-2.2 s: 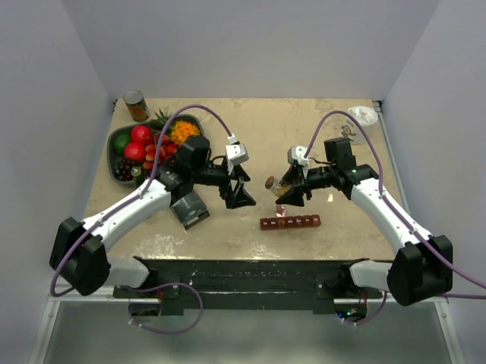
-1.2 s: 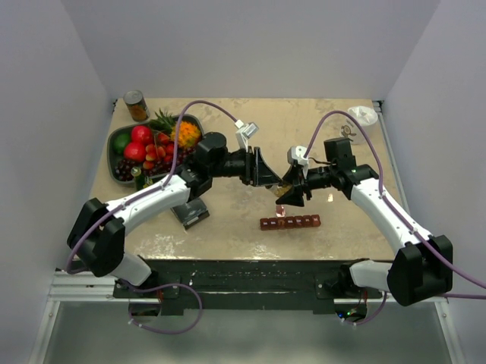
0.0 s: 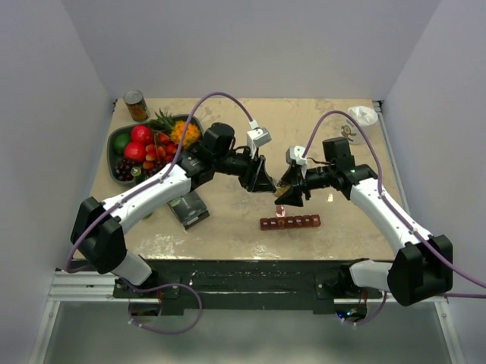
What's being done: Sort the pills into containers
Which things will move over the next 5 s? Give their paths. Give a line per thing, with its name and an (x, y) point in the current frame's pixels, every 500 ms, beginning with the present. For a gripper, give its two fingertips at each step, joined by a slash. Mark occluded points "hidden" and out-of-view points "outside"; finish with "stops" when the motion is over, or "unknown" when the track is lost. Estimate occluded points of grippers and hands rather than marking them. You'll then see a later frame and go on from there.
small clear pill bottle: (277, 187) (276, 187) (276, 187) (276, 187) (276, 186) (276, 186) (275, 187) (270, 196) (254, 196) hidden (225, 143)
robot's left gripper: (271, 182)/(275, 189) (271, 183)/(271, 196) (261, 177)/(264, 208) (267, 177)/(276, 195) (272, 182)/(276, 188) (271, 179)/(273, 191) (271, 179)/(272, 192) (268, 188)/(268, 200) (246, 185)/(250, 195) (222, 154)/(230, 161) (221, 134)/(229, 140)
robot's right gripper: (275, 201)/(275, 186) (274, 201)/(273, 187) (275, 201)/(274, 187) (275, 201)/(274, 187) (275, 202)/(275, 188) (273, 200)/(273, 185) (274, 200)/(273, 185) (275, 206)/(274, 180) (279, 200)/(282, 174) (281, 196)/(285, 170) (280, 195)/(285, 169)

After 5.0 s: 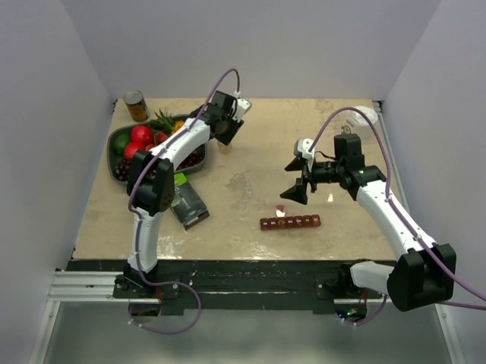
robot's left gripper: (221, 134)/(229, 140) (219, 128)/(233, 138) (229, 137)/(242, 150) (258, 184)/(262, 186) (269, 195)/(272, 196) (279, 205)/(279, 205) (280, 220)/(280, 220) (275, 218)/(275, 218) (248, 191)/(254, 196) (211, 174)/(232, 186) (209, 177)/(230, 190)
robot's right gripper: (280, 195)/(285, 169) (286, 207)/(288, 180) (299, 227)/(295, 202) (299, 231)/(293, 213) (297, 228)/(293, 217) (295, 227)/(293, 216) (294, 225)/(292, 214) (295, 229)/(291, 204) (282, 205)/(282, 201) (273, 209)/(273, 208) (274, 211)/(274, 211)

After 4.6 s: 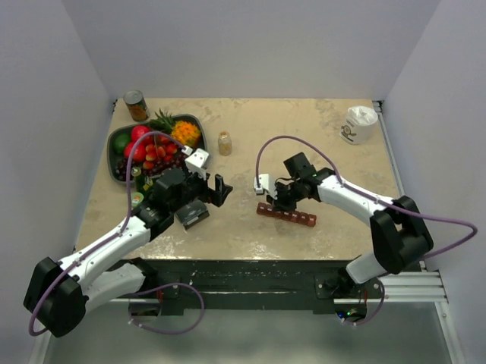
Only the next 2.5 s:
robot's left gripper: (210, 175)/(231, 187) (209, 177)/(230, 190) (208, 178)/(229, 192) (207, 178)/(228, 192) (202, 162)/(225, 178) (186, 152)/(213, 167)
robot's right gripper: (273, 210)/(273, 209) (274, 212)/(274, 211) (275, 211)/(275, 211) (275, 211)/(275, 210) (294, 176)/(307, 150) (312, 125)/(341, 113)

